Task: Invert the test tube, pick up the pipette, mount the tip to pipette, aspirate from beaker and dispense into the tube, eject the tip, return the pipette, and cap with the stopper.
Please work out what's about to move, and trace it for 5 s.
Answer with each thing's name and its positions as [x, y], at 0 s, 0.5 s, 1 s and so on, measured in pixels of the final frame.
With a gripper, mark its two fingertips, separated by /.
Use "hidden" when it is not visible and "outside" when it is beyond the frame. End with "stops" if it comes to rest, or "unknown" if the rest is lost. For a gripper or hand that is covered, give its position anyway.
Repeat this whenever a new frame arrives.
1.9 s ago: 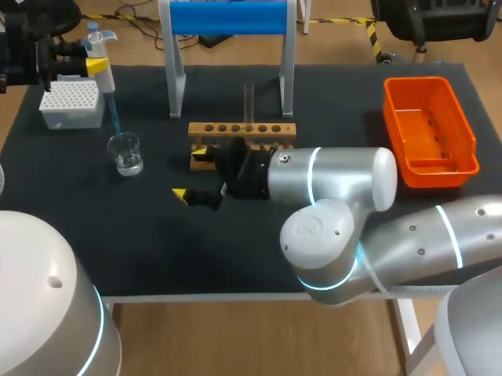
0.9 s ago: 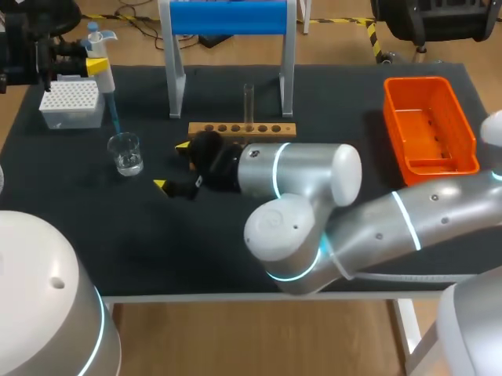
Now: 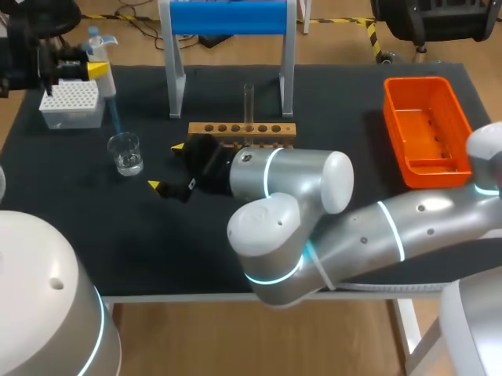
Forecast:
white pipette with blue tip: [105, 79] [108, 88] [110, 96] [110, 99] [110, 102] stops
robot's left gripper: [107, 55]/[108, 64] [110, 64]/[111, 73] [111, 73]/[112, 81] [112, 76]/[113, 84] [112, 79]/[113, 87] stops
robot's right gripper: [150, 183]/[170, 153] [149, 183]/[169, 153] [150, 183]/[170, 153] [149, 183]/[169, 153] [149, 183]/[169, 153] [149, 183]/[169, 153] [149, 183]/[170, 153] [147, 181]/[167, 151] [151, 174]/[172, 142] [164, 154]/[184, 119] [170, 125]/[190, 87]

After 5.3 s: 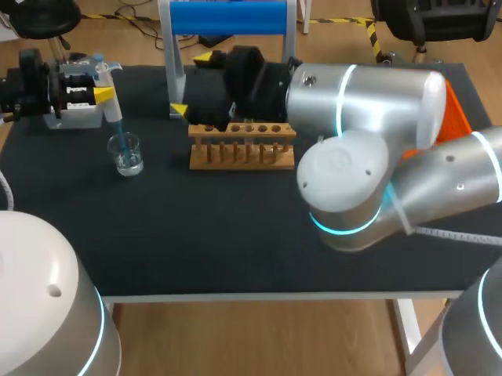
robot's right gripper: [172, 105]/[191, 64] [159, 63]/[174, 24] [148, 49]/[154, 16] [138, 36]/[138, 28] [124, 33]/[124, 33] [105, 40]/[105, 40] [95, 46]/[95, 46] [90, 50]/[90, 50] [93, 54]/[93, 54] [95, 59]/[95, 59] [98, 67]/[98, 67]

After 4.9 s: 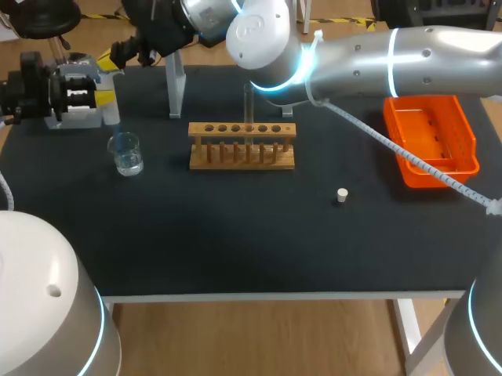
robot's right gripper: [97, 67]/[97, 67] [95, 60]/[95, 60] [96, 52]/[96, 51] [121, 45]/[124, 23] [183, 41]/[184, 11] [238, 53]/[238, 25] [265, 81]/[262, 52] [265, 110]/[259, 81] [261, 120]/[254, 92] [253, 124]/[245, 97] [246, 122]/[238, 96]

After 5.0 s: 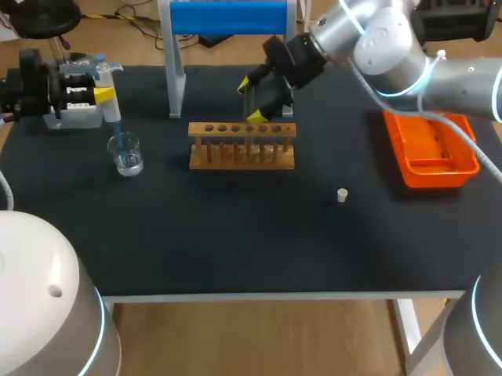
white pipette with blue tip: [109, 103] [109, 103] [109, 103] [109, 103] [109, 103] [109, 103] [108, 99] [122, 76] [145, 39] [168, 2] [198, 3]
robot's left gripper: [112, 81]/[113, 89] [112, 81]/[113, 89] [112, 81]/[113, 89] [112, 81]/[113, 89] [112, 81]/[113, 89] [112, 81]/[113, 89] [112, 79]/[113, 87] [110, 59]/[111, 67] [127, 4]/[128, 12] outside outside

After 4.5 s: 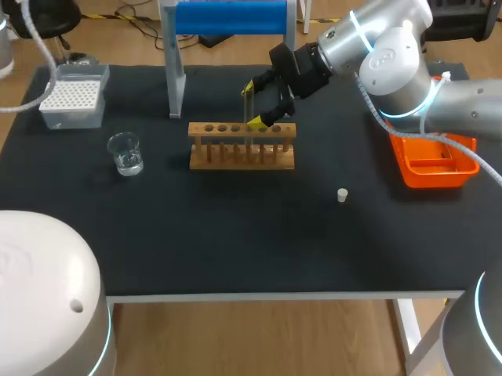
white pipette with blue tip: [168, 2] [198, 3] [229, 4] [247, 6] stops

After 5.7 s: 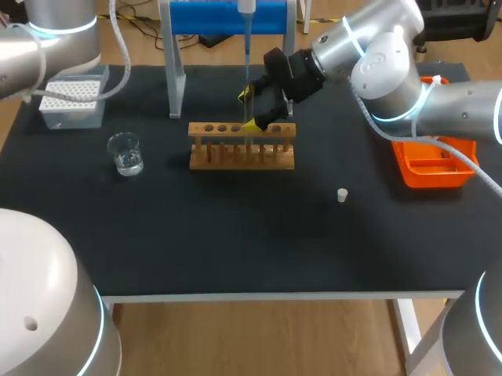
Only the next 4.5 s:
white pipette with blue tip: [246, 11] [248, 14] [249, 17] [248, 17] [246, 18] [248, 18] [251, 18] [250, 20] [248, 21] [247, 23]

